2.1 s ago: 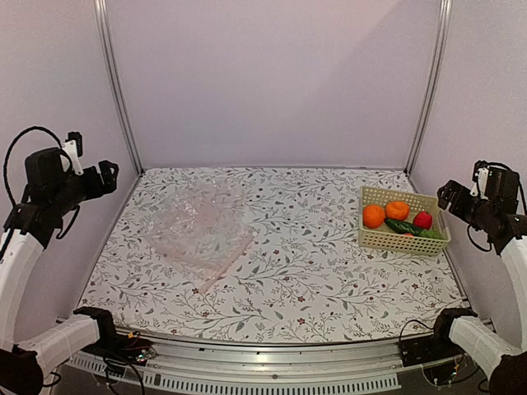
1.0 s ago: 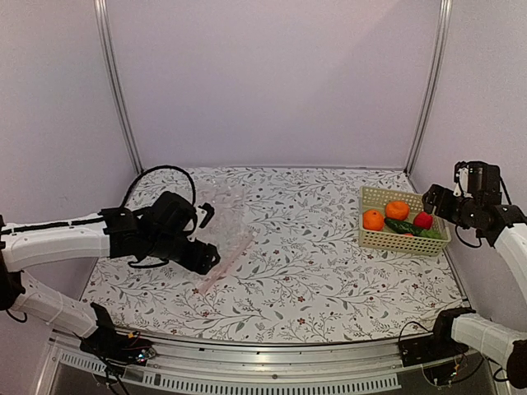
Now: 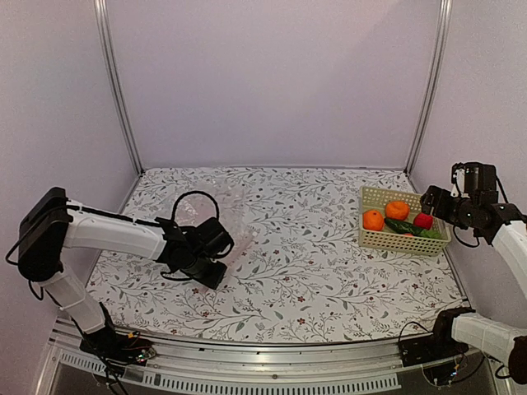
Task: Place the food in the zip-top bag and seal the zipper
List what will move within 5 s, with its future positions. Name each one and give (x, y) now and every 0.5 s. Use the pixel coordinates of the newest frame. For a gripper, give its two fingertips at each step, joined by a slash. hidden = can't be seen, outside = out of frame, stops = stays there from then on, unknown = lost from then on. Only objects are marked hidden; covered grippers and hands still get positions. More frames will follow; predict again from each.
clear zip-top bag with pink zipper: (200, 235) (201, 234) (204, 229) (216, 220) (233, 214) (242, 224) (242, 227) (242, 228) (242, 228) (249, 229) (264, 234)
robot's left gripper: (208, 273)/(221, 280) (212, 274)/(220, 278) (217, 276)/(217, 276) (229, 236)/(229, 236) (259, 238)/(259, 238) (265, 249)/(265, 249) (266, 252)/(266, 252) (267, 253)/(267, 253) (267, 254)/(267, 254) (256, 250)/(273, 250) (222, 188)/(247, 193)
robot's right gripper: (422, 199)/(448, 210) (422, 199)/(448, 210) (423, 198)/(449, 209) (405, 179)/(428, 192) (340, 178)/(362, 189) (300, 180)/(318, 187) (294, 185)/(309, 188) (292, 186)/(303, 189) (293, 189)/(298, 190) (295, 190)/(297, 190) (299, 166)/(300, 166)

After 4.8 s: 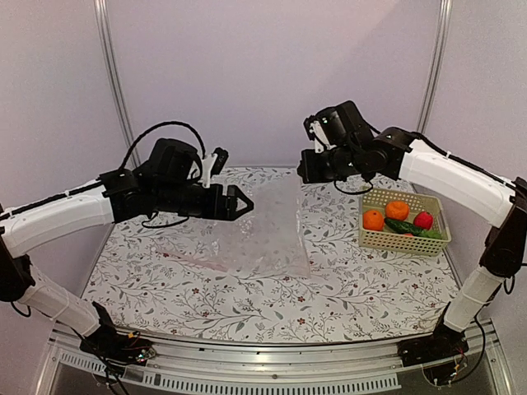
clear zip-top bag with pink zipper: (261, 230) (269, 242) (262, 249) (260, 255) (260, 256) (260, 258) (258, 258) (254, 259) (253, 259) (252, 256) (251, 253)
robot's left gripper: (228, 206)/(253, 207) (238, 174)/(251, 190) (263, 188)/(263, 205) (270, 181)/(270, 197) (275, 189)/(273, 197) (275, 197)/(274, 200) (275, 199)/(275, 199) (274, 200)/(274, 200) (273, 199)/(273, 199) (271, 196)/(271, 196) (267, 190)/(267, 190)
robot's right gripper: (299, 172)/(301, 172) (285, 179)/(286, 178) (279, 186)/(280, 186) (279, 190)/(280, 190) (279, 191)/(279, 191) (278, 192)/(279, 192) (279, 193)/(279, 193) stops

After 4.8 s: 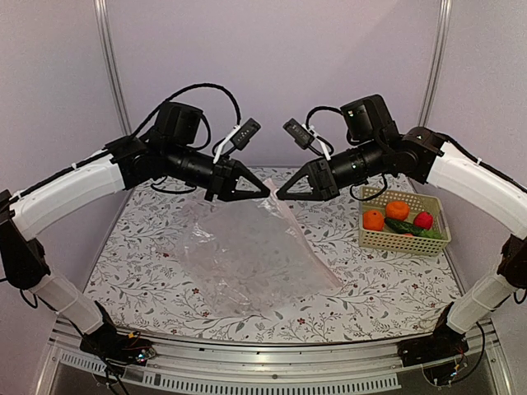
clear zip-top bag with pink zipper: (251, 254) (250, 251) (248, 242) (245, 236) (241, 231) (237, 229) (232, 226) (227, 221) (222, 216) (217, 213) (213, 209)
robot's left gripper: (268, 192)/(268, 192) (265, 188)/(265, 188) (257, 177)/(257, 177) (248, 169)/(248, 169) (241, 162)/(241, 162) (236, 160)/(236, 160) (226, 154)/(226, 154) (220, 151)/(220, 151) (211, 144)/(211, 144) (206, 143)/(206, 143) (201, 140)/(201, 140)

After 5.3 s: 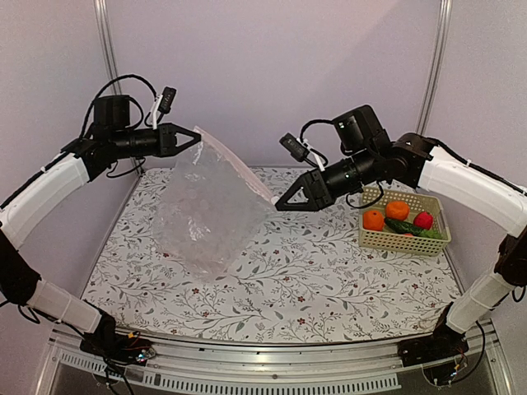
clear zip-top bag with pink zipper: (210, 206) (228, 206) (231, 211) (233, 216) (236, 221) (236, 222) (239, 221) (243, 217) stops
robot's left gripper: (200, 138)/(200, 138) (225, 157)/(225, 157) (233, 169)/(233, 169) (234, 170)/(234, 170) (234, 170)/(234, 170) (235, 170)/(235, 170) (235, 167)/(239, 173) (205, 148)/(226, 151) (231, 189)/(257, 186) (238, 184)/(266, 181) (243, 180)/(274, 178)
robot's right gripper: (277, 208)/(280, 207) (292, 193)/(306, 185) (282, 200)/(292, 193) (272, 211)/(282, 205) (266, 212)/(274, 207) (257, 215)/(262, 211) (253, 211)/(253, 211) (259, 206)/(259, 206) (261, 202)/(261, 202) (262, 202)/(262, 202) (264, 205)/(264, 205)

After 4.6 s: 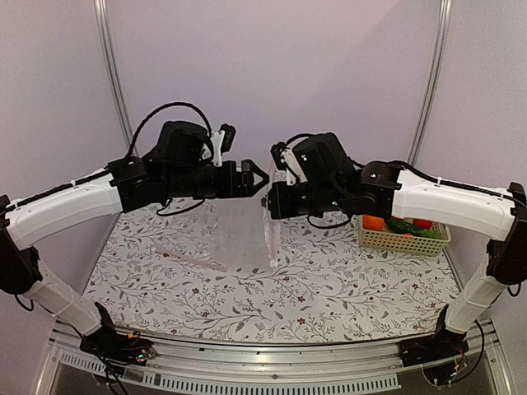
clear zip-top bag with pink zipper: (244, 215) (244, 219) (244, 222) (245, 223) (245, 224) (244, 224) (243, 224) (242, 223) (235, 221) (234, 225) (233, 225)
robot's left gripper: (239, 183)/(268, 180) (245, 178)/(274, 177) (244, 186)/(263, 188) (251, 195)/(266, 197) (261, 205)/(270, 206) (262, 207)/(262, 207) (253, 205)/(253, 205) (264, 208)/(264, 208) (257, 209)/(257, 209) (257, 215)/(257, 215) (256, 216)/(256, 216)
robot's right gripper: (263, 203)/(263, 203) (265, 207)/(265, 207) (271, 208)/(271, 208) (274, 209)/(274, 209) (276, 207)/(276, 207) (279, 206)/(279, 206) (288, 218)/(288, 218) (284, 221)/(289, 222) (272, 223)/(290, 225) (330, 201)/(360, 206) (375, 207)/(402, 214)

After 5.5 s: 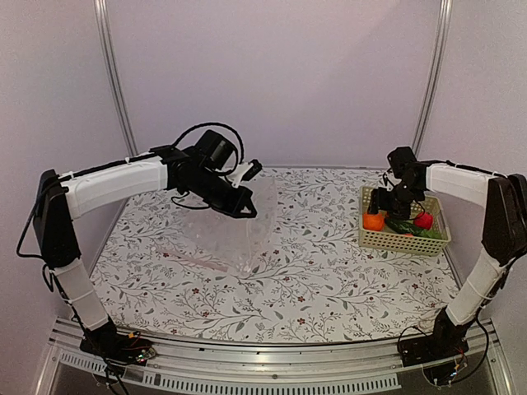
orange: (373, 221) (373, 221) (373, 221) (373, 221) (375, 216) (376, 202) (364, 188) (310, 194) (275, 201) (272, 206) (278, 207)
robot's left gripper: (254, 215)/(254, 215) (254, 215)/(254, 215) (254, 215)/(254, 215) (254, 215)/(254, 215) (254, 215)/(254, 215) (254, 214)/(254, 214) (256, 215)/(256, 215) (259, 217)/(259, 217) (261, 216)/(261, 216) (258, 213)/(258, 213) (262, 205)/(262, 205)
robot's right gripper: (369, 212)/(390, 216) (367, 219)/(387, 223) (363, 218)/(384, 222) (366, 218)/(384, 221) (369, 215)/(386, 218) (377, 203)/(394, 206) (363, 187)/(379, 188) (306, 195)/(319, 192) (271, 203)/(285, 201) (268, 205)/(283, 204) (278, 209)/(296, 208)

